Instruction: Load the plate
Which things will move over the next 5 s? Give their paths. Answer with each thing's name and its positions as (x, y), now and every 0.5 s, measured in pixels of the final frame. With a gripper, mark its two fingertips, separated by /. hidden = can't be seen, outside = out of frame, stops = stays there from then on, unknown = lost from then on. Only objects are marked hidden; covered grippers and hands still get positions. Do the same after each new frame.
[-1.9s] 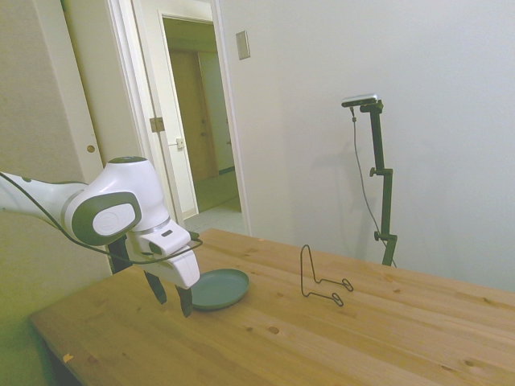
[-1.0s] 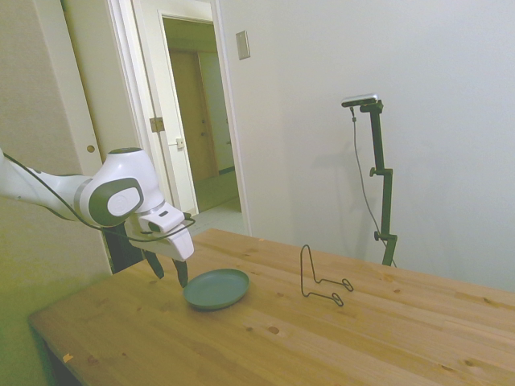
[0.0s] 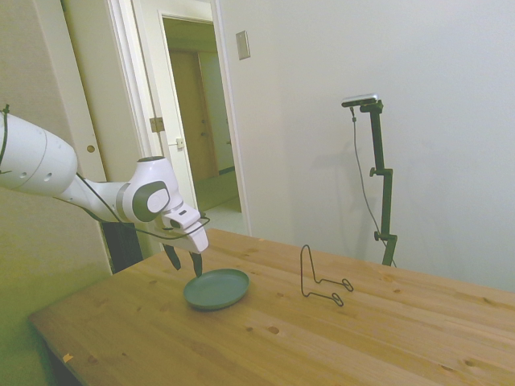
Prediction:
gripper: (199, 273)/(180, 266) (199, 279)/(180, 272) (198, 280)/(180, 274) (198, 281)/(181, 274) (199, 282)/(181, 275) (200, 281)/(182, 275) (195, 281)/(178, 276) (197, 282)/(180, 276) (197, 284)/(188, 281) (195, 281)/(194, 280) (195, 278)/(195, 278)

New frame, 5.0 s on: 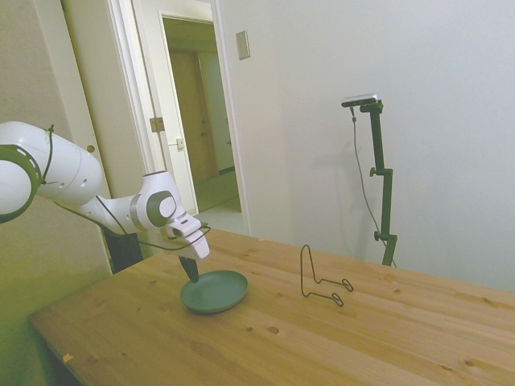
teal plate: (214, 291) (220, 276) (227, 260) (233, 244) (255, 234) (276, 225) (297, 223) (314, 222) (316, 224) (310, 231) (309, 237)
gripper: (195, 278)/(195, 278) (194, 265)/(194, 265) (196, 244)/(196, 244) (208, 220)/(208, 220) (225, 202)/(225, 202) (248, 197)/(248, 197) (266, 198)/(266, 198) (291, 192)/(291, 192) (292, 196)/(292, 196) (289, 204)/(289, 204) (290, 210)/(290, 210)

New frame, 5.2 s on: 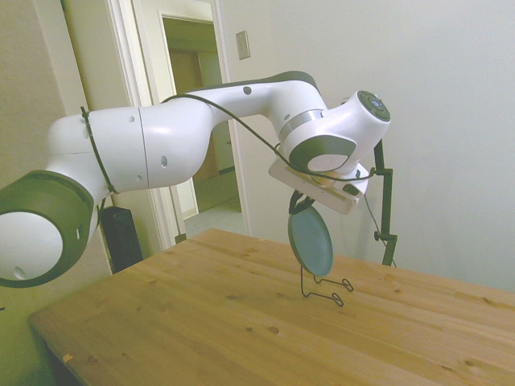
teal plate: (311, 240) (315, 244) (317, 247) (319, 251) (318, 252) (316, 252) (313, 255) (310, 258) (312, 261) stops
gripper: (291, 211)/(291, 211) (297, 216)/(297, 216) (300, 217)/(300, 217) (302, 222)/(302, 222) (300, 222)/(300, 222) (300, 225)/(300, 225) (296, 228)/(296, 228) (291, 229)/(291, 229) (297, 234)/(297, 234) (298, 235)/(298, 235) (306, 237)/(299, 233)

